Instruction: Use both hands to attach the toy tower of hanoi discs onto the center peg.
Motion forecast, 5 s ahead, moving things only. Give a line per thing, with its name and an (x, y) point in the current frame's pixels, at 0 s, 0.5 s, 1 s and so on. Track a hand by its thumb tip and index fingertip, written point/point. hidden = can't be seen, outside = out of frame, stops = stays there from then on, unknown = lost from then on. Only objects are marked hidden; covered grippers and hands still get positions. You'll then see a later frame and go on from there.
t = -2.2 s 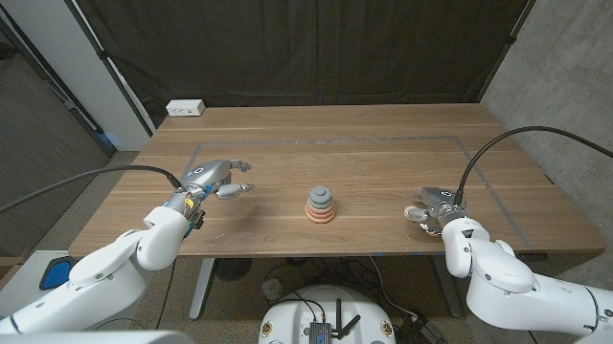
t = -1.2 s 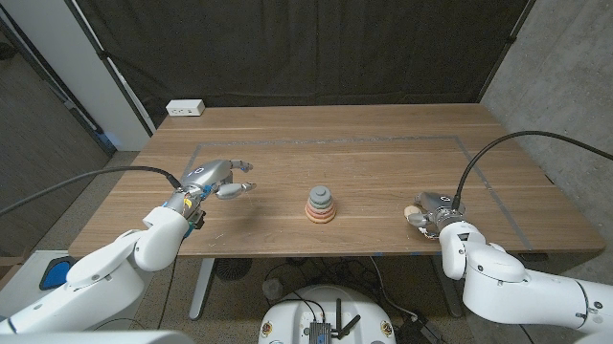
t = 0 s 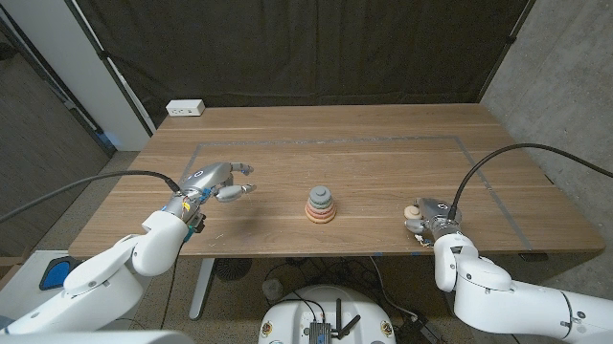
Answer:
small cream disc: (413, 213) (412, 213) (412, 215) (413, 217) (411, 210) (408, 203) (406, 198) (397, 194) (384, 190) (370, 185) (355, 181)
right hand: (404, 222)/(414, 205) (404, 221)/(413, 205) (405, 222)/(412, 205) (407, 224)/(415, 207) (405, 217)/(412, 201) (402, 209)/(409, 193) (401, 205)/(407, 188) (393, 201)/(398, 184) (381, 197)/(383, 180) (368, 193)/(368, 176) (353, 189)/(353, 171)

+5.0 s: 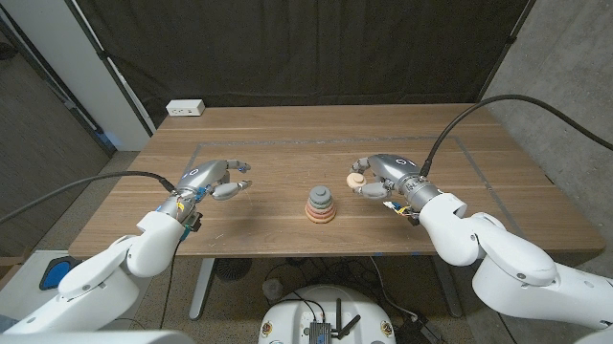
small cream disc: (355, 181) (346, 179) (335, 175) (325, 175) (323, 180) (321, 184) (321, 186) stops
right hand: (353, 189)/(353, 171) (344, 188)/(341, 169) (336, 184)/(330, 165) (326, 183)/(319, 165) (324, 188)/(317, 170) (322, 191)/(315, 174) (320, 193)/(315, 176) stops

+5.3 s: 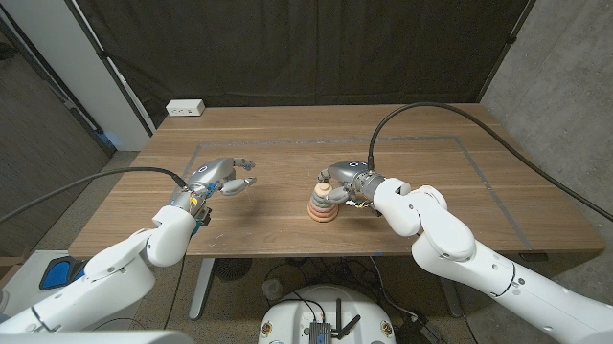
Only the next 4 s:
left hand: (256, 179)/(254, 165) (255, 177)/(254, 164) (256, 175)/(253, 162) (259, 172)/(256, 158) (262, 169)/(258, 154) (261, 164)/(256, 150) (259, 159)/(254, 145) stops
right hand: (325, 197)/(319, 180) (325, 197)/(319, 177) (329, 194)/(322, 174) (345, 187)/(341, 168) (362, 178)/(361, 161) (373, 176)/(374, 158) (384, 173)/(387, 154) (391, 173)/(394, 154) (396, 175)/(398, 156)

